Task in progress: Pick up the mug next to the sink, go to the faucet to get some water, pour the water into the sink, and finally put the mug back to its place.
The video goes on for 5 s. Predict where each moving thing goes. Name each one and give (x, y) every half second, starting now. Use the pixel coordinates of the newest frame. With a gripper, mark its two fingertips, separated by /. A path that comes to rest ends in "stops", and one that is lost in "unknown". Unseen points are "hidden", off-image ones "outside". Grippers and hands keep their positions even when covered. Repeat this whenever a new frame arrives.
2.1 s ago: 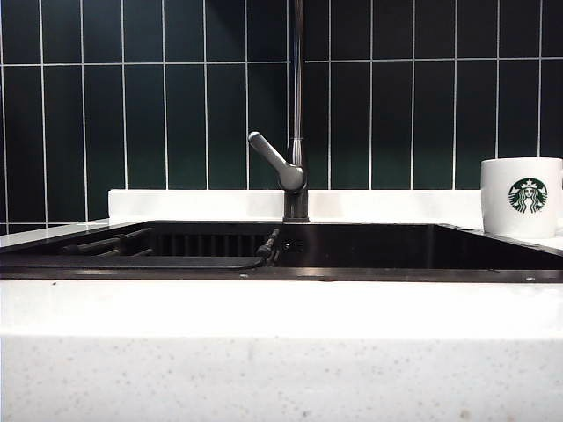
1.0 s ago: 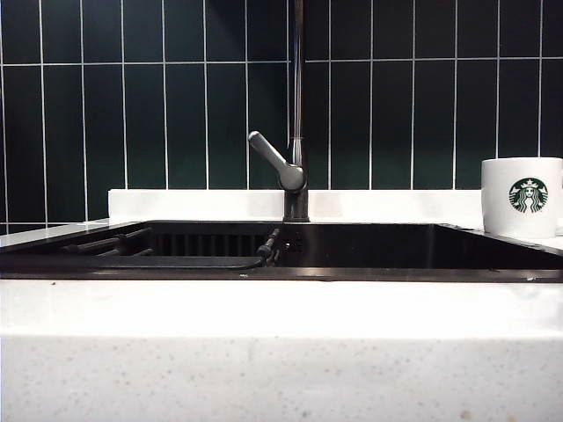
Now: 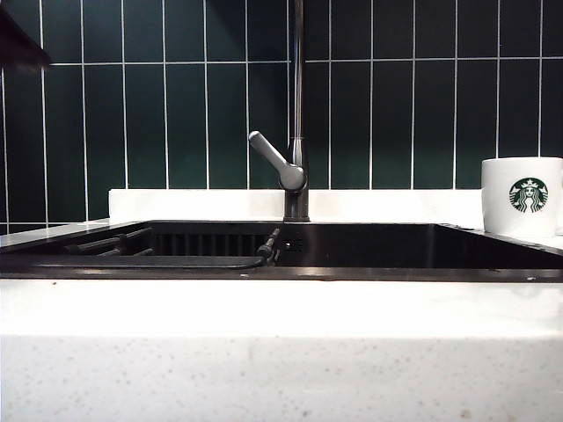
white Starbucks mug: (523, 198) (523, 198) (523, 198) (523, 198) (523, 198) (523, 198) (527, 196) (531, 194) (496, 149) (383, 86) (322, 69)
robot's left gripper: (38, 66)/(48, 64) (100, 89)/(108, 87) (153, 106)/(161, 102) (160, 114)/(168, 110) (171, 129)/(179, 125) (189, 116)/(196, 111) (189, 122)/(196, 117) (189, 123)/(196, 118) (193, 115)/(200, 110) (216, 135)/(222, 129) (250, 135)/(258, 129)
robot's right gripper: outside outside outside outside outside outside outside outside outside (428, 91)/(431, 91) (360, 89)/(363, 89)

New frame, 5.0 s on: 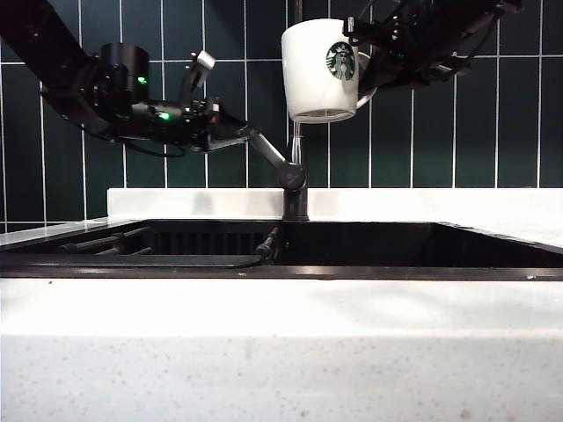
white Starbucks mug: (323, 70) (307, 53) (305, 61) (304, 66) (304, 68) (310, 73) (355, 81) (404, 81) (431, 110) (419, 151) (427, 153)
robot's left gripper: (250, 135)/(257, 129) (264, 139)/(269, 132) (271, 139)/(274, 131) (269, 143)/(275, 138) (268, 143)/(275, 138) (256, 142)/(267, 138) (236, 61)/(246, 52) outside (86, 3)/(86, 3) outside outside
robot's right gripper: (362, 89)/(364, 90) (349, 73)/(351, 73) (343, 88)/(345, 89) (342, 88)/(345, 89) (342, 90)/(345, 90) (343, 91)/(345, 92) (396, 71)/(398, 71) (428, 60)/(430, 58) (433, 76)/(434, 74) (398, 116)/(398, 114) (393, 113)/(393, 111)

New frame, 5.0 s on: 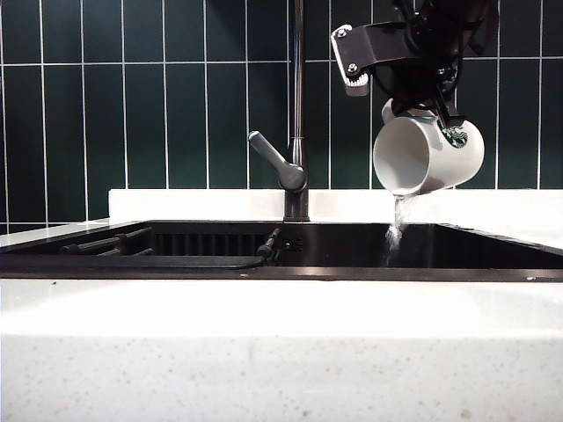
white Starbucks mug: (428, 153) (428, 134) (444, 126) (505, 150) (517, 160) (522, 171) (525, 190) (528, 193) (540, 198) stops
robot's right gripper: (393, 113)/(392, 111) (390, 98)/(390, 96) (482, 104)/(484, 103) outside outside outside outside outside outside outside outside

